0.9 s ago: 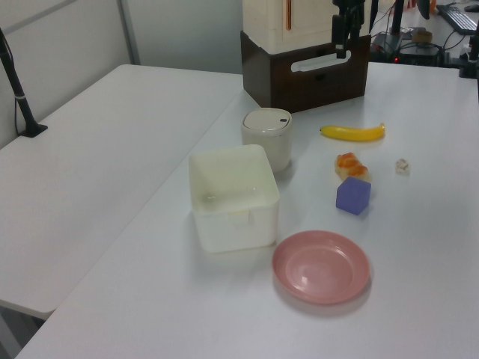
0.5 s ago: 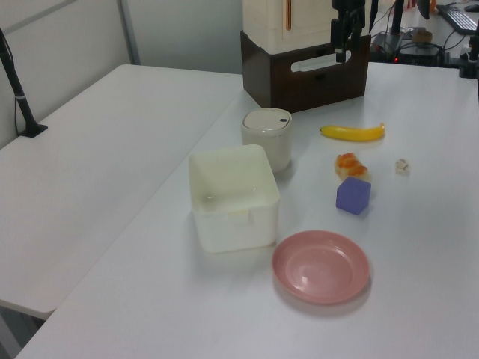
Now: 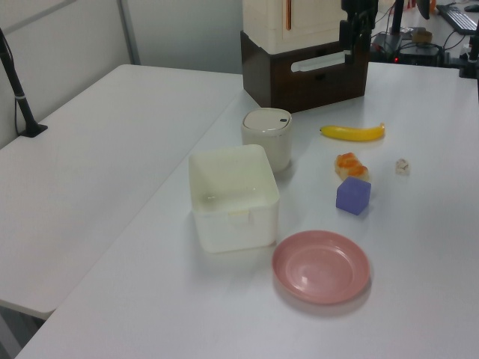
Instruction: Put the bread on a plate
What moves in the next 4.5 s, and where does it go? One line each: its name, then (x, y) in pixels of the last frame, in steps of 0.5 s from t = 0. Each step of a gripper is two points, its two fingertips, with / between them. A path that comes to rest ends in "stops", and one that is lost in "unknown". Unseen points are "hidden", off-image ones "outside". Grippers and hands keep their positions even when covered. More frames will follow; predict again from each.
golden bread roll: (352, 168) (352, 168) (352, 168) (352, 168) (352, 169) (350, 150) (336, 159) (330, 208) (327, 236) (326, 239)
black robot gripper: (350, 63)/(365, 52) (348, 83)/(374, 72) (349, 118)/(376, 106) (339, 157)/(364, 145) (334, 173)/(355, 160) (339, 151)/(349, 143) (324, 159)/(334, 149) (316, 209)/(326, 196) (299, 225)/(322, 205) (300, 211)/(325, 189)

